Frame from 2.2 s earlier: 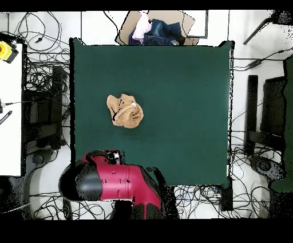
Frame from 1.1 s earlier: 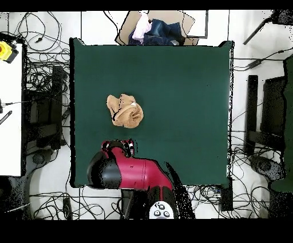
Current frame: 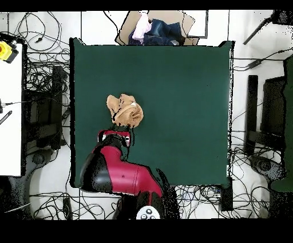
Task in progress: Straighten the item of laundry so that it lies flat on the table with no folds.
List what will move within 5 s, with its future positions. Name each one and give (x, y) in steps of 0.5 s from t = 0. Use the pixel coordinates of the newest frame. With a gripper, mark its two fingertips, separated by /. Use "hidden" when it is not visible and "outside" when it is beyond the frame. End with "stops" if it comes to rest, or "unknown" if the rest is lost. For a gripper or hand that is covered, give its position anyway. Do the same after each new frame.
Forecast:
gripper: (117, 124)/(126, 124) (124, 118)/(134, 120) (127, 122)/(135, 125) (121, 122)/(128, 126) (112, 119)/(119, 123) (105, 114)/(113, 119) (106, 112)/(113, 117) (104, 117)/(111, 122) (104, 121)/(111, 126) (108, 116)/(114, 121) (107, 106)/(114, 111)

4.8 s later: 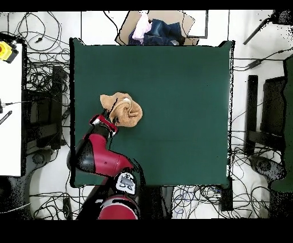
gripper: (108, 112)/(114, 117) (109, 102)/(116, 107) (107, 99)/(114, 104) (112, 98)/(116, 102) (118, 100)/(118, 100) (118, 100)/(118, 100) (115, 97)/(122, 103) (115, 96)/(122, 101) (115, 93)/(122, 99) (116, 93)/(123, 98) (113, 94)/(120, 99)

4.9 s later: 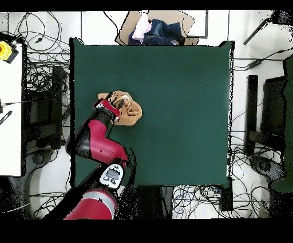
gripper: (113, 94)/(119, 99) (108, 97)/(115, 103) (103, 102)/(107, 105) (106, 104)/(106, 104) (103, 103)/(109, 107) (104, 106)/(111, 112) (105, 105)/(112, 111) (105, 103)/(111, 109) (107, 105)/(107, 105) (107, 104)/(109, 106) (105, 102)/(111, 108)

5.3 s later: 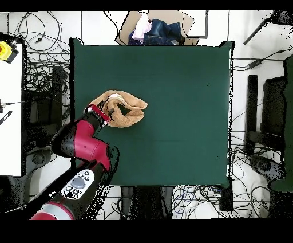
tan towel: (119, 108) (119, 107) (119, 107) (119, 107) (119, 107) (119, 107) (119, 107) (118, 107) (118, 106) (114, 106) (105, 109)
gripper: (104, 102)/(111, 108) (103, 100)/(109, 106) (100, 98)/(106, 104) (101, 97)/(107, 103) (110, 94)/(116, 101) (114, 94)/(120, 101) (115, 96)/(120, 102) (112, 95)/(118, 101) (111, 93)/(116, 99) (106, 97)/(107, 97) (95, 100)/(96, 101)

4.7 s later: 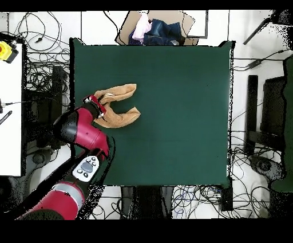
tan towel: (112, 106) (102, 111) (97, 120) (111, 121) (132, 119) (141, 122) (138, 121) stops
gripper: (102, 98)/(102, 99) (93, 100)/(94, 101) (88, 111)/(89, 111) (99, 114)/(100, 115) (125, 111)/(126, 112) (135, 114)/(136, 115) (132, 111)/(139, 117) (131, 109)/(138, 115) (132, 107)/(139, 113) (131, 106)/(138, 111) (131, 108)/(138, 114)

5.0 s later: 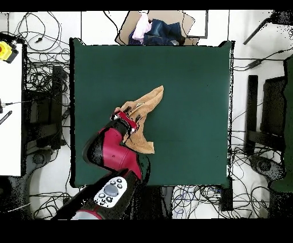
tan towel: (137, 121) (137, 121) (137, 121) (137, 120) (136, 120) (135, 119) (133, 118) stops
gripper: (131, 108)/(138, 114) (130, 112)/(137, 117) (130, 113)/(137, 118) (132, 109)/(138, 114) (129, 109)/(135, 114) (128, 107)/(134, 113) (128, 109)/(131, 111) (129, 110)/(129, 110) (129, 109)/(130, 110) (127, 107)/(132, 113) (127, 106)/(133, 112)

